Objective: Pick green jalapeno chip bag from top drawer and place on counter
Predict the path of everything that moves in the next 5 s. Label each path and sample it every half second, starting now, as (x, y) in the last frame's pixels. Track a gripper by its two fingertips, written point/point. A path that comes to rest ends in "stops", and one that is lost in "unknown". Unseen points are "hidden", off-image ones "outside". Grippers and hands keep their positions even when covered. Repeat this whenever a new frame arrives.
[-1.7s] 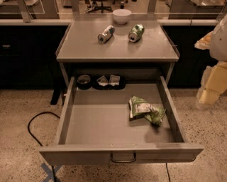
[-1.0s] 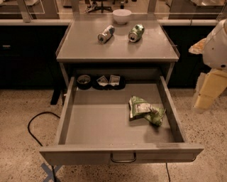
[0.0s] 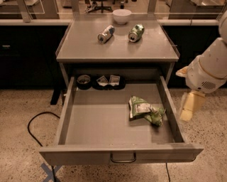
robot gripper: (176, 73)/(182, 121) (173, 78)/(176, 121) (170, 81)/(171, 121) (165, 84)/(166, 122) (158, 86)/(159, 122) (151, 89)/(153, 123) (148, 91)/(149, 124) (145, 96)/(147, 125) (144, 102)/(145, 120) (145, 106)/(145, 114) (143, 101)/(143, 109)

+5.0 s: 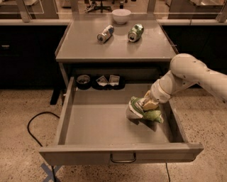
green jalapeno chip bag: (144, 110) (137, 100) (129, 88) (130, 69) (132, 52) (135, 40) (135, 35) (141, 27) (150, 22) (156, 23) (159, 27)
robot gripper: (143, 101)/(143, 109) (135, 93)/(135, 100) (126, 80)/(127, 88) (127, 61)/(127, 69) (129, 45)/(129, 52) (131, 33)/(132, 41) (131, 28)/(132, 35) (137, 20)/(138, 27) (145, 15)/(146, 22) (152, 17)/(153, 23) (155, 21)/(156, 27)

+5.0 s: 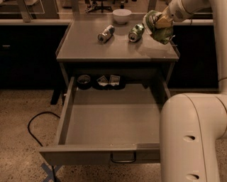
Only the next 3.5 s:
green jalapeno chip bag: (159, 27) (157, 29) (154, 36) (151, 42) (147, 44) (147, 44) (146, 45) (144, 47)
robot gripper: (155, 21)/(156, 27) (153, 23)/(154, 29) (151, 30)/(151, 35) (148, 35)/(149, 41) (144, 38)/(145, 43) (144, 38)/(145, 43) (144, 37)/(144, 45) (143, 35)/(142, 49)

